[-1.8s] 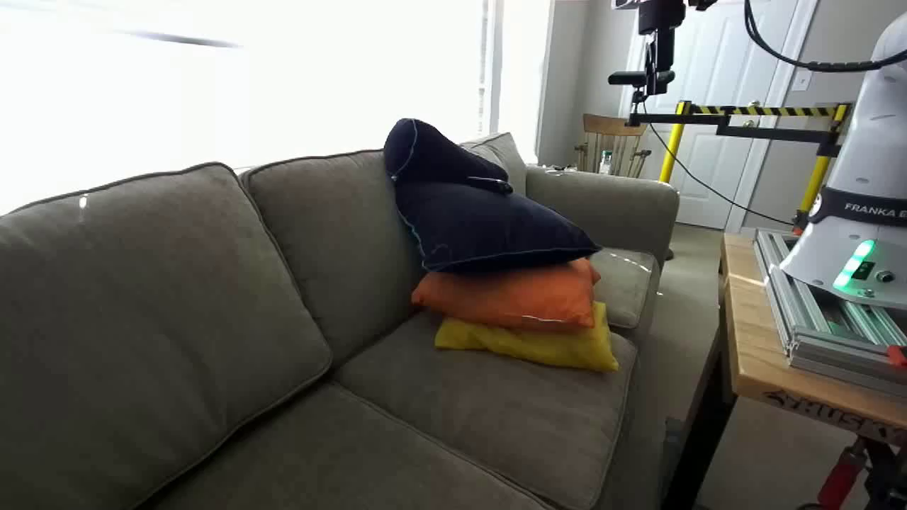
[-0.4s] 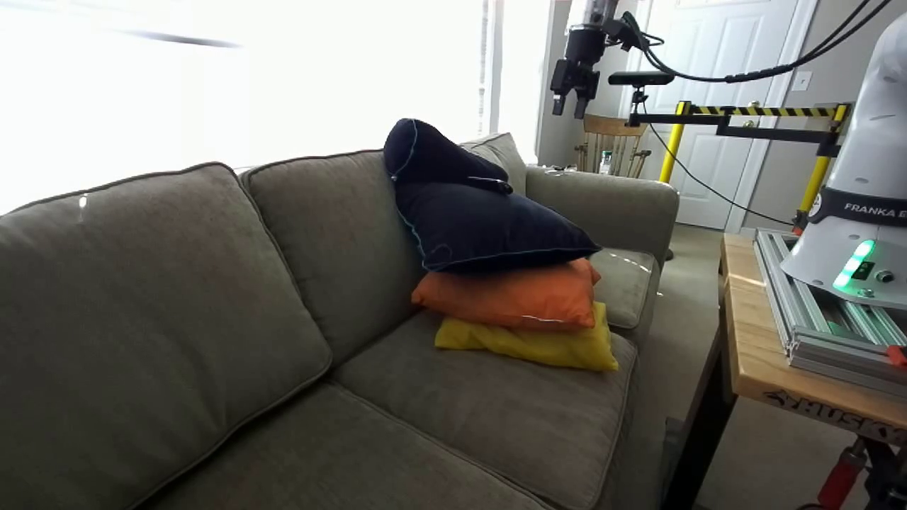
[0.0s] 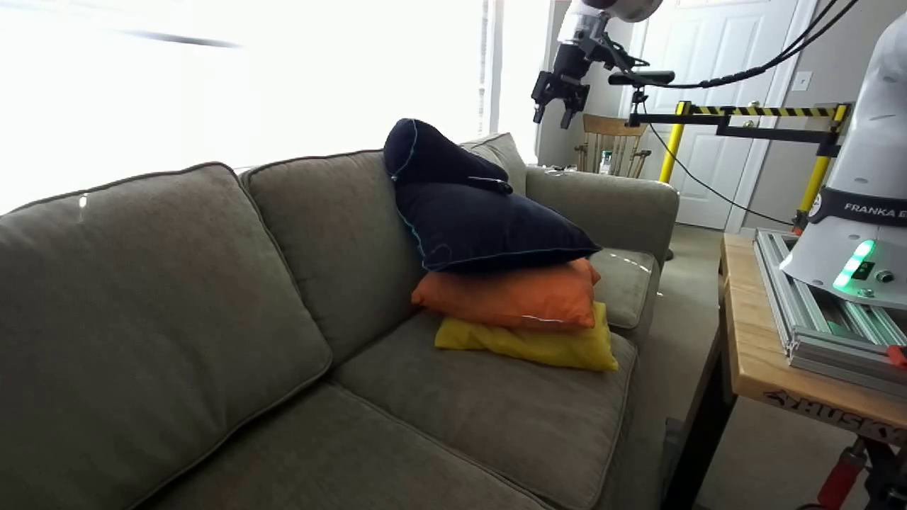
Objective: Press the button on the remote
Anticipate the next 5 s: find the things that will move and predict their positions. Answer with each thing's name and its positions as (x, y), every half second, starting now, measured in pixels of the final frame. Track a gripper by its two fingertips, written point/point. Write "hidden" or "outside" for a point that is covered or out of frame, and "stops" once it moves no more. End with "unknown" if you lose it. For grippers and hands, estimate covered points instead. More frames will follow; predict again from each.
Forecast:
gripper: (563, 128)/(538, 123) (557, 147)/(528, 141) (534, 157)/(506, 150) (517, 161)/(491, 155) (507, 161)/(482, 155) (503, 164)/(477, 157) (516, 161)/(490, 154) (528, 167)/(516, 164) (527, 170)/(527, 170) (523, 171)/(523, 171) (521, 176)/(521, 176)

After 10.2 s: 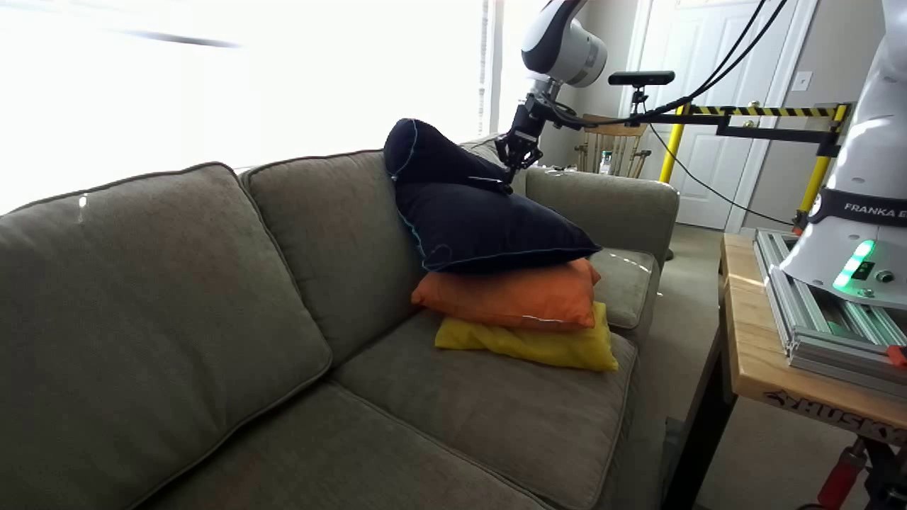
gripper: (508, 182)/(508, 182) (510, 184)/(509, 184) (511, 185)/(511, 185) (510, 186)/(510, 186) (512, 191)/(511, 191) (510, 196)/(510, 196) (511, 200)/(511, 200) (510, 199)/(510, 199) (509, 190)/(508, 190) (512, 163)/(511, 163) (533, 125)/(520, 121)

